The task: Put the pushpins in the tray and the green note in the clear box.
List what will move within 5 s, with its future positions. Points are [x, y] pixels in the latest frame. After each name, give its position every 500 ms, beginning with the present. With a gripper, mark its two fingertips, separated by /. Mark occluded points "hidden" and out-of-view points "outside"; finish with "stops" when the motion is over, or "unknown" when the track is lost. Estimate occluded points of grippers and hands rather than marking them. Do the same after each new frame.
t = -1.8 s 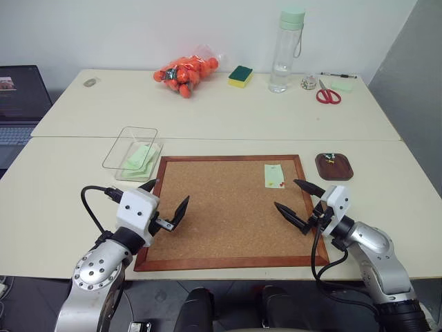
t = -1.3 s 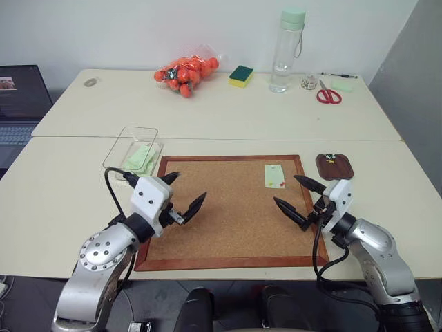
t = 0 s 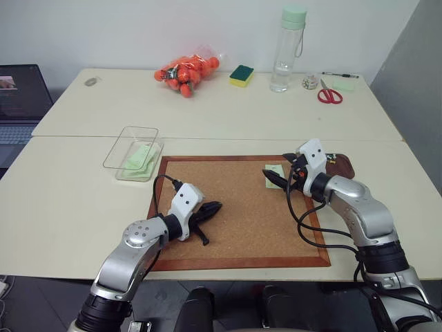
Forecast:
white pushpin: [273, 167] [273, 167] [273, 167] [273, 165] hidden hidden hidden [337, 168] hidden [337, 168] [337, 168]
right gripper: [262, 170]/[282, 155] [264, 170]/[278, 159] [269, 167]/[274, 164] [270, 165]/[273, 163] [273, 157]/[275, 155] [310, 156]/[312, 154] [334, 164]/[336, 161] [330, 170]/[342, 161] [292, 176]/[313, 162] [275, 184]/[293, 170] [274, 184]/[283, 176]

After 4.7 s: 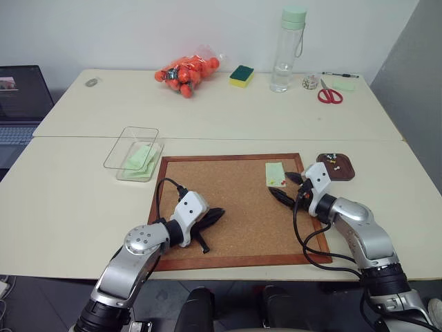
red pushpin: [282, 182] [282, 182] hidden hidden hidden hidden hidden [338, 173] stops
right gripper: [268, 187]/[285, 173] [278, 183]/[282, 178] [283, 182]/[285, 180] [298, 165]/[300, 163] [330, 164]/[332, 161] [327, 169]/[342, 161] [278, 178]/[300, 165] [262, 189]/[278, 176] [268, 181]/[273, 176] [270, 178]/[272, 175] [273, 169]/[275, 166]

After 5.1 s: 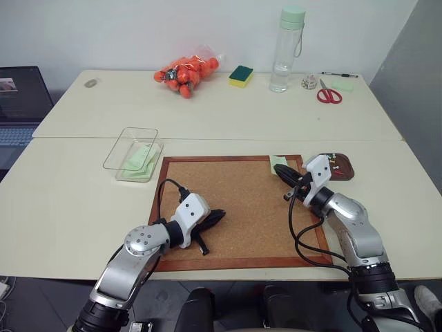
green paper note: [279, 165] [279, 160] [267, 163] [261, 161] [257, 158] [254, 156] [253, 151] [256, 145] [263, 138] [261, 140] [256, 143]
yellow pushpin: hidden hidden hidden hidden [254, 161] [253, 161] [255, 154] [258, 148] [262, 144] [259, 145] [253, 147]
left gripper: [223, 210]/[225, 212] [219, 194]/[225, 200] [226, 146]/[247, 160] [242, 144]/[256, 144] [253, 146]/[255, 144] [245, 141]/[247, 139] [241, 140]/[243, 138] [233, 139]/[235, 136] [221, 135]/[224, 130] [231, 145]/[239, 125] [249, 148]/[260, 125]
right gripper: [274, 167]/[276, 165] [274, 163]/[275, 160] [261, 167]/[262, 164] [254, 164]/[256, 161] [251, 162]/[253, 158] [250, 161]/[251, 158] [252, 154]/[253, 151] [255, 148]/[257, 145] [259, 144]/[261, 141] [256, 145]/[258, 142] [250, 147]/[252, 144]

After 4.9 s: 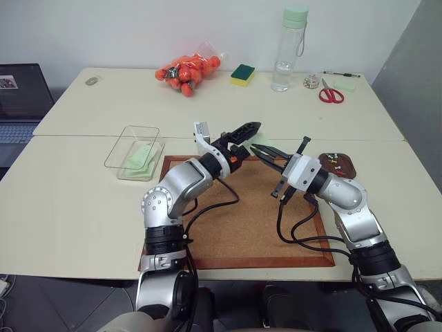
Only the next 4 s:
green paper note: [256, 143] [256, 144] [253, 145] [243, 152] [235, 156] [227, 160] [132, 133] [113, 145] [136, 154]
yellow pushpin: [253, 147] [252, 147] [252, 143] hidden hidden [343, 163] stops
left gripper: [248, 151]/[261, 123] [254, 136]/[258, 132] [253, 138]/[255, 136] [246, 143]/[248, 141] [239, 148]/[241, 146] [233, 154]/[235, 151] [139, 137]/[141, 133] [118, 147]/[120, 142] [133, 147]/[137, 141]
right gripper: [250, 147]/[252, 144] [249, 147]/[251, 143] [249, 143]/[251, 140] [273, 145]/[277, 142] [304, 153]/[311, 149] [336, 160]/[345, 156] [240, 162]/[259, 138] [199, 153]/[217, 128] [207, 166]/[221, 138]

